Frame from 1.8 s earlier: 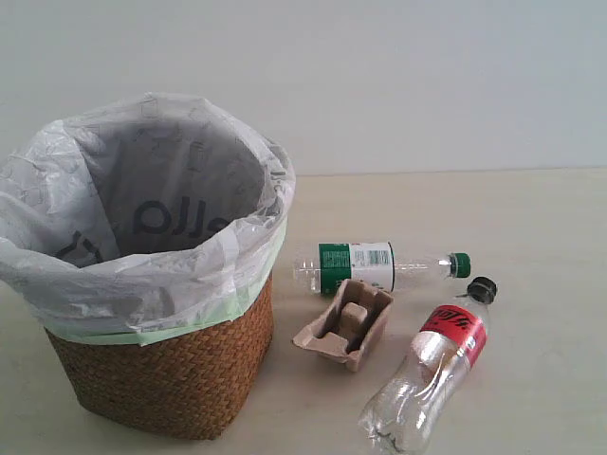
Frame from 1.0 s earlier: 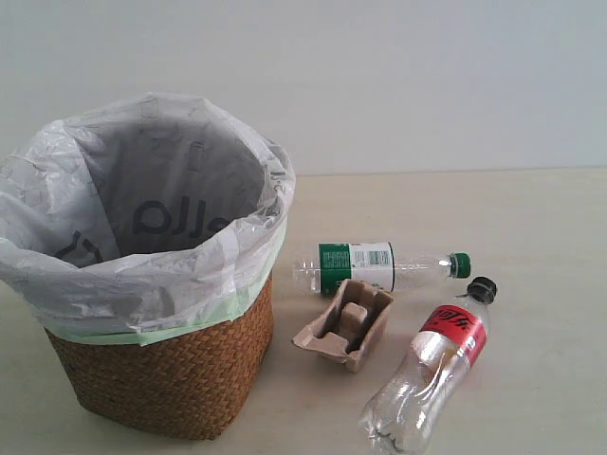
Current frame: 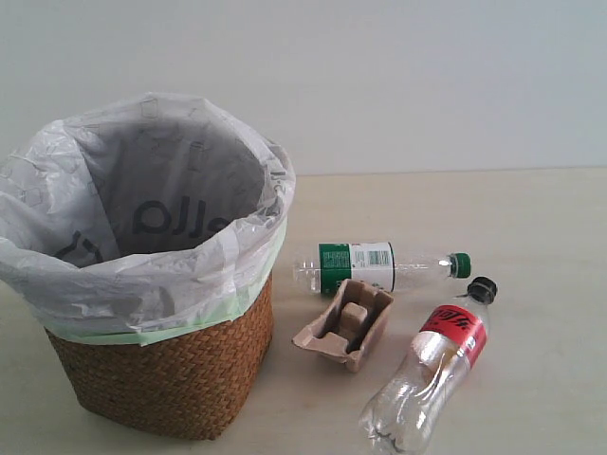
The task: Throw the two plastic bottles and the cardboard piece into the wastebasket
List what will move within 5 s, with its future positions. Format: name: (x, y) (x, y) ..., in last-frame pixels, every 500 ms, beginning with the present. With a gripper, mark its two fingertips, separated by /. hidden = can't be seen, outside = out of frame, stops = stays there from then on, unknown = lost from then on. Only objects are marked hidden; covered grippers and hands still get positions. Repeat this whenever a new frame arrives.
red-label cola bottle: (431, 370) (431, 370) (431, 370) (431, 370) (436, 367) (455, 365) (487, 216) (539, 163) (516, 85) (351, 22) (370, 17)
robot's right gripper: outside outside (440, 270)/(512, 303) (432, 345)/(496, 388) (398, 363)/(459, 402) (424, 371)/(473, 386) (446, 228)/(499, 232) (508, 159)/(563, 159) (492, 43)/(551, 33) outside outside/(361, 5)

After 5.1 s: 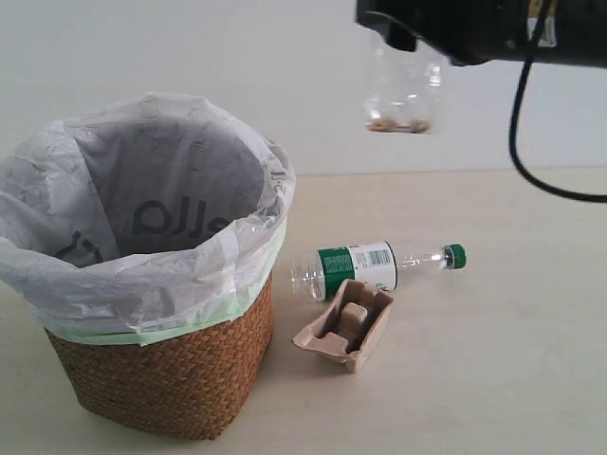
red-label cola bottle: (406, 21) (309, 22) (439, 12) (580, 32) (249, 19) (168, 237) (162, 280) stops
robot's right gripper: (375, 4)/(428, 9) (384, 16)/(441, 13) outside outside outside outside (450, 105)/(510, 83) (457, 226)/(493, 213) (426, 246)/(463, 238) (400, 241)/(436, 237) (391, 232)/(427, 229)

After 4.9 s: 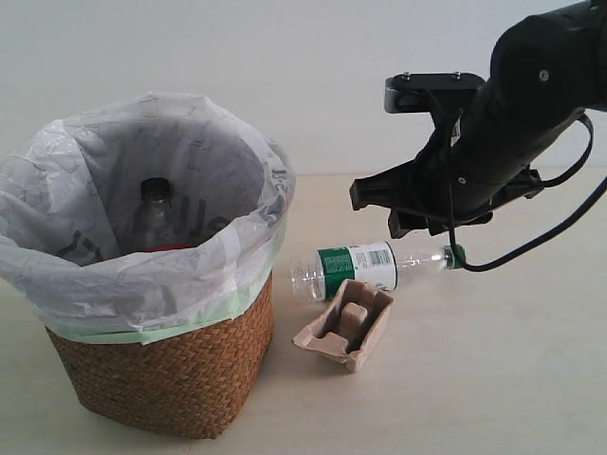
brown cardboard tray piece: (346, 325) (346, 325) (350, 327) (379, 318) (450, 239) (339, 80) (433, 49) (339, 74) hidden hidden hidden
robot's right gripper: (393, 229)/(428, 226) (360, 291)/(417, 292) (316, 294)/(387, 314) (345, 337)/(376, 343) (487, 238)/(527, 230) (249, 7)/(291, 25) (366, 59)/(408, 57) (341, 82)/(381, 77) (260, 8)/(346, 12) (470, 117)/(528, 99) (492, 126)/(552, 110)

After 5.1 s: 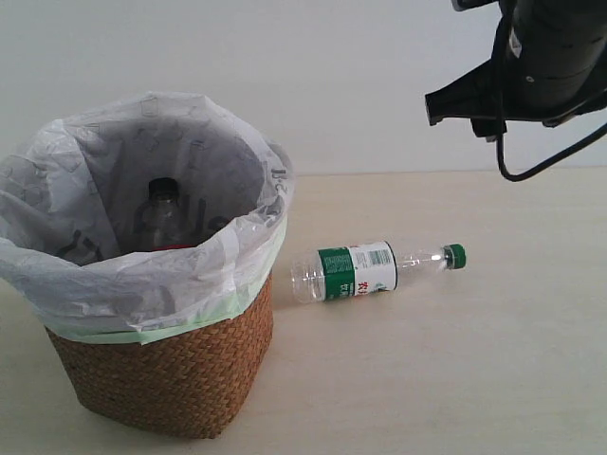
green-label water bottle: (374, 269) (374, 269) (374, 269) (374, 269) (366, 259) (353, 255) (406, 191) (379, 78) (430, 29) (287, 14) (415, 14)
robot's right gripper: (488, 132)/(547, 117) (384, 226)/(430, 226) (376, 231)/(411, 209) (390, 259)/(408, 224) (382, 290)/(400, 240) (368, 290)/(388, 256) (403, 223)/(440, 201) (363, 134)/(410, 122) (434, 24)/(487, 31) outside (379, 2)/(434, 13)

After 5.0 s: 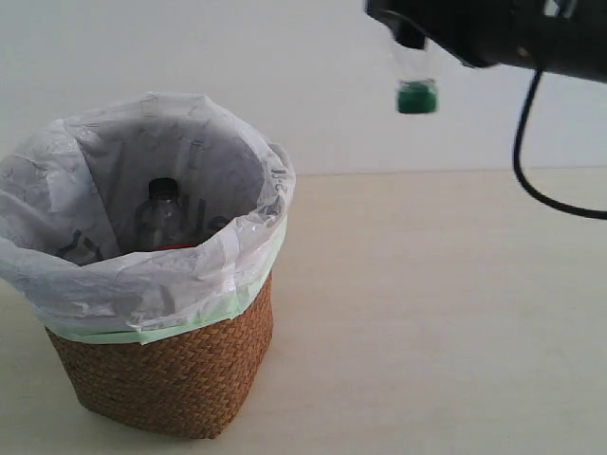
green-label water bottle: (415, 14) (527, 59) (275, 19) (392, 43) (273, 28) (252, 132) (203, 237) stops
robot's right gripper: (379, 2)/(434, 13) (478, 98)/(528, 114) (232, 17)/(294, 42) (515, 130)/(567, 145) outside (289, 16)/(360, 38) (343, 28)/(411, 45) (416, 152)/(435, 153) (428, 229)/(428, 229) (443, 265)/(443, 266) (546, 266)/(546, 266)

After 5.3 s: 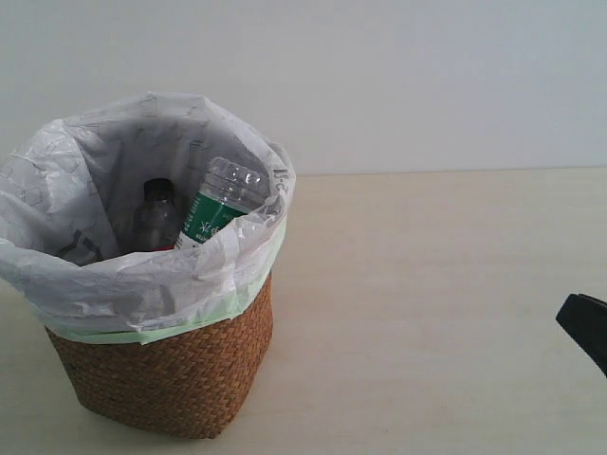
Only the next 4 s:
robot's right gripper: (570, 308)/(570, 308) outside outside outside stops

